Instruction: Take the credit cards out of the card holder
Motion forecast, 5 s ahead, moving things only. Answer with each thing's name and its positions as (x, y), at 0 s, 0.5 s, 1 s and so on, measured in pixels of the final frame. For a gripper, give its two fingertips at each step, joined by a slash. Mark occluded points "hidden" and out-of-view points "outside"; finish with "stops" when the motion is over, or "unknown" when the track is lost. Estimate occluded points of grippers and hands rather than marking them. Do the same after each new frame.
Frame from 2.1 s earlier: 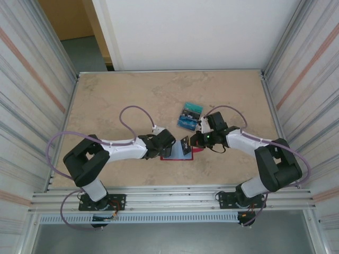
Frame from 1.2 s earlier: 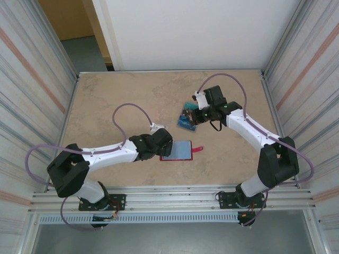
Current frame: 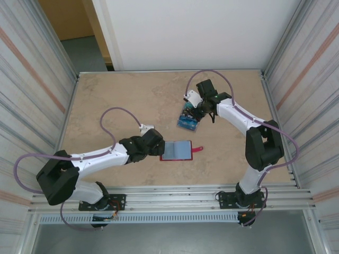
robot's left gripper: (142, 142)/(161, 143) (141, 142)/(160, 142) (142, 142)/(160, 142) (141, 141)/(160, 141) (139, 143)/(158, 142) (131, 146)/(149, 141) (123, 150)/(139, 142) (121, 152)/(138, 143) (121, 152)/(137, 143) (121, 151)/(138, 143) (123, 147)/(140, 140)
robot's right gripper: (194, 111)/(194, 111) (193, 110)/(193, 110) (192, 115)/(194, 112) (190, 113)/(195, 108) (182, 128)/(194, 118) (169, 145)/(183, 133) (162, 152)/(172, 144) (162, 157)/(173, 149) (164, 156)/(172, 150) (166, 153)/(172, 149) (173, 148)/(179, 144)

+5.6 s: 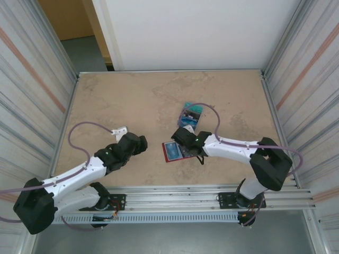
robot's left gripper: (124, 144)/(142, 138) (132, 142)/(150, 137) (145, 142)/(164, 141) (145, 150)/(164, 152) (147, 149)/(166, 150) stops
robot's right gripper: (186, 149)/(196, 145) (195, 145)/(214, 141) (217, 139)/(236, 143) (211, 142)/(231, 146) (204, 143)/(223, 146) (199, 145)/(212, 146) (188, 147)/(193, 148) (179, 148)/(182, 149) stops

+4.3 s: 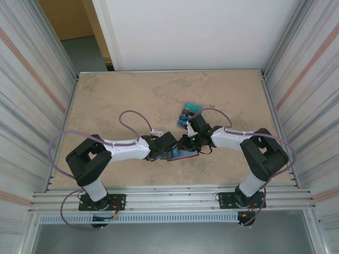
robot's left gripper: (149, 150)/(168, 150) (149, 150)/(168, 150) (149, 150)/(168, 150) (149, 150)/(168, 151) (149, 150)/(168, 150) (149, 149)/(167, 150) (152, 144)/(171, 145) (154, 146)/(172, 147) stops
robot's right gripper: (178, 148)/(180, 148) (178, 148)/(180, 148) (179, 148)/(180, 148) (179, 149)/(180, 149) (183, 146)/(183, 146) (185, 147)/(185, 147) (185, 147)/(185, 147) (185, 147)/(186, 147) stops

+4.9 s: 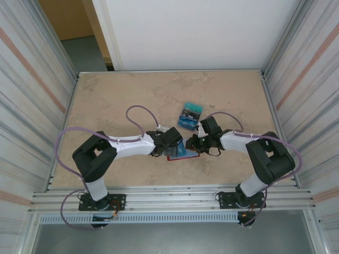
blue credit card: (181, 148) (181, 148) (180, 148) (180, 147) (183, 147) (188, 139) (189, 122) (187, 113) (187, 112) (187, 113) (187, 115)
robot's left gripper: (154, 146)/(173, 147) (155, 146)/(173, 147) (155, 146)/(173, 147) (154, 145)/(172, 147) (154, 145)/(172, 146) (151, 142)/(169, 144) (150, 140)/(169, 142) (145, 141)/(164, 142) (139, 140)/(157, 140) stops
robot's right gripper: (186, 147)/(189, 149) (183, 148)/(185, 149) (182, 148)/(183, 148) (181, 147)/(181, 147) (186, 146)/(187, 146) (191, 138)/(191, 138) (192, 121)/(192, 121) (190, 112)/(191, 112) (190, 112)/(190, 112) (190, 114)/(190, 114) (190, 116)/(190, 116)

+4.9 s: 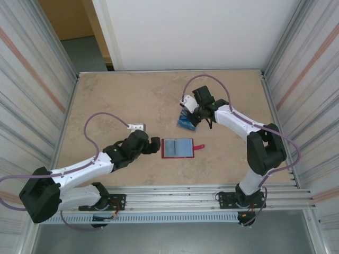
blue credit card: (187, 114) (186, 119) stops
robot's left gripper: (138, 139)/(157, 138) (138, 139)/(156, 138) (138, 139)/(156, 138) (135, 139)/(153, 137) (123, 145)/(141, 139) (120, 148)/(137, 141) (121, 149)/(137, 142) (121, 149)/(138, 141) (122, 149)/(139, 142) (124, 146)/(141, 140) (125, 145)/(143, 139)
robot's right gripper: (190, 116)/(190, 115) (190, 119)/(190, 119) (190, 122)/(193, 119) (187, 122)/(195, 118) (168, 147)/(177, 143) (164, 154)/(172, 150) (164, 154)/(172, 149) (164, 154)/(172, 150) (167, 152)/(172, 149) (169, 149)/(175, 147) (176, 146)/(182, 144)

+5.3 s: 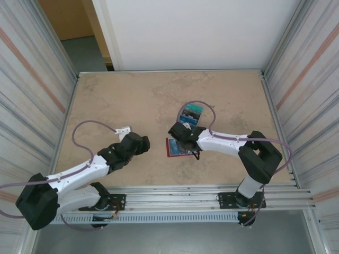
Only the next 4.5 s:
robot's left gripper: (127, 144)/(145, 138) (140, 140)/(158, 138) (150, 140)/(169, 141) (152, 142)/(170, 144) (152, 143)/(170, 145) (152, 143)/(170, 145) (151, 143)/(169, 145) (151, 141)/(169, 142) (152, 143)/(169, 144) (152, 143)/(169, 144)
robot's right gripper: (184, 146)/(191, 144) (193, 145)/(200, 144) (195, 140)/(201, 140) (188, 143)/(192, 143) (183, 145)/(185, 145) (179, 146)/(182, 147) (180, 146)/(183, 146) (180, 146)/(183, 146) (180, 144)/(183, 145) (178, 142)/(181, 143)

